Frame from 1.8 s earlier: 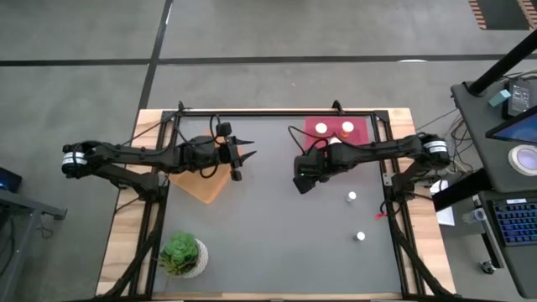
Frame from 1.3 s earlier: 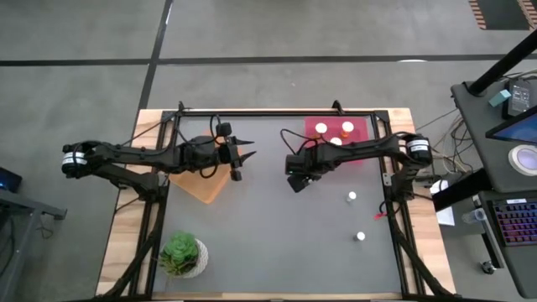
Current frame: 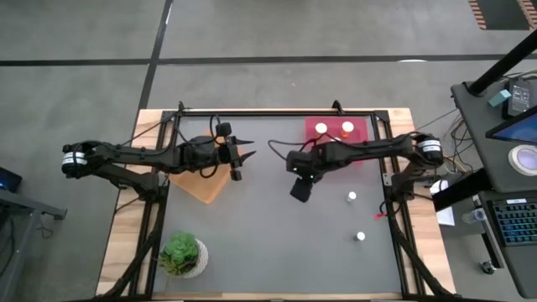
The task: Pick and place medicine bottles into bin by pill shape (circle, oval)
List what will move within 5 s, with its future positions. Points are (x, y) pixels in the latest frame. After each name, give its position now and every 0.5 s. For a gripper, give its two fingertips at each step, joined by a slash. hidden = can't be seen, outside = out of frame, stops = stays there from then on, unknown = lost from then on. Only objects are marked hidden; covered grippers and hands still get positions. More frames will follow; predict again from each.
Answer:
wide white medicine bottle: hidden (272, 190) (277, 199) (293, 196) (300, 210) (302, 216) (279, 191) (305, 160) hidden hidden (319, 145)
robot's right gripper: (299, 185)/(302, 179) (278, 190)/(277, 182) (286, 198)/(282, 189) (305, 196)/(299, 186) (315, 211)/(307, 202) (320, 219)/(311, 212) (288, 191)/(284, 184) (304, 161)/(309, 156) (319, 147)/(325, 143) (321, 138)/(326, 134) (316, 142)/(321, 138)

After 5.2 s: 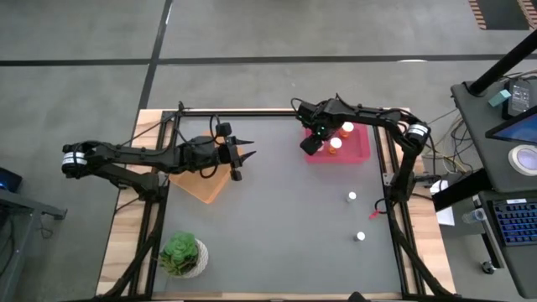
robot's right gripper: (315, 143)/(320, 138) (314, 143)/(322, 136) (311, 146)/(319, 139) (312, 183)/(320, 176) (342, 199)/(351, 192) (349, 200)/(358, 194) (345, 200)/(354, 195) (347, 198)/(352, 196) (332, 198)/(337, 195) (303, 200)/(306, 195) (299, 201)/(302, 196)

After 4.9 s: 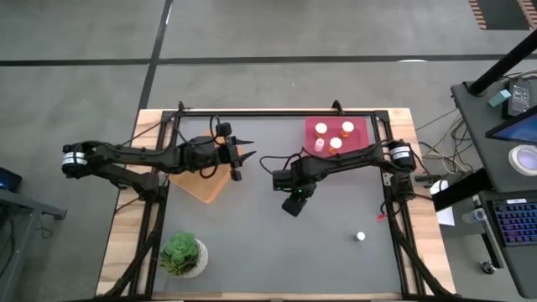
robot's left gripper: (254, 142)/(255, 150) (254, 142)/(255, 150) (254, 142)/(255, 150) (254, 142)/(255, 150) (255, 145)/(257, 153) (267, 157)/(269, 165) (286, 167)/(287, 175) (283, 187)/(283, 194) (297, 194)/(297, 202) (304, 193)/(303, 203) (304, 191)/(304, 203)
robot's right gripper: (299, 201)/(302, 196) (298, 202)/(303, 194) (301, 194)/(306, 184) (302, 190)/(304, 181) (305, 181)/(305, 171) (327, 179)/(326, 170) (340, 178)/(339, 168) (351, 176)/(351, 166) (358, 174)/(358, 164) stops

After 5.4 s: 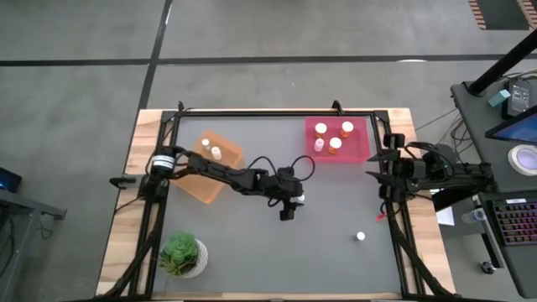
small white medicine bottle: (300, 199) (300, 199) (288, 191) (252, 173) (221, 164) (210, 163) (209, 165) (210, 166) (211, 167) hidden hidden
robot's left gripper: (303, 193)/(303, 204) (303, 194)/(303, 203) (296, 188)/(297, 193) (259, 168)/(261, 173) (223, 163)/(226, 166) (208, 157)/(212, 160) (212, 163)/(216, 165) (212, 163)/(216, 166) (210, 162)/(217, 167) (216, 154)/(222, 160) (235, 147)/(240, 156)

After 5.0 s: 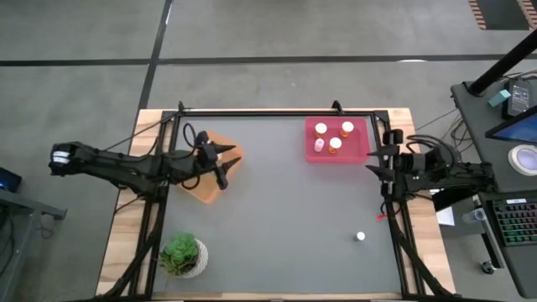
robot's right gripper: (356, 167)/(357, 158) (345, 177)/(342, 169) (337, 198)/(336, 193) (354, 225)/(358, 220) (361, 233)/(368, 229) (356, 241)/(368, 233) (355, 242)/(366, 234) (357, 241)/(364, 235) (357, 241)/(361, 237) (340, 226)/(344, 222) (341, 181)/(345, 176)

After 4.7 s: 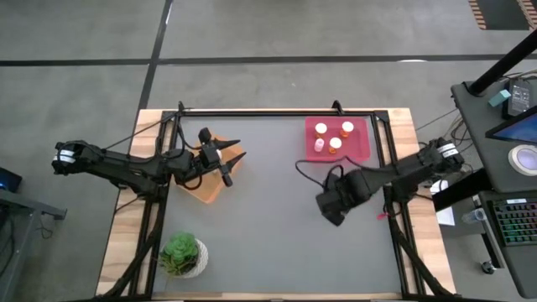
robot's left gripper: (240, 141)/(245, 151) (240, 141)/(245, 151) (240, 141)/(245, 151) (240, 141)/(245, 151) (240, 142)/(245, 152) (240, 141)/(245, 152) (240, 141)/(245, 152) (240, 141)/(245, 152) (241, 161)/(243, 172) (220, 157)/(222, 169) (214, 163)/(215, 171)
robot's right gripper: (341, 207)/(345, 202) (343, 162)/(346, 157) (346, 139)/(349, 135) (347, 139)/(350, 135) (350, 144)/(353, 140) (348, 145)/(352, 140) (343, 138)/(348, 131) (317, 149)/(320, 141) (330, 172)/(331, 164) (349, 169)/(350, 162) (344, 176)/(344, 169)

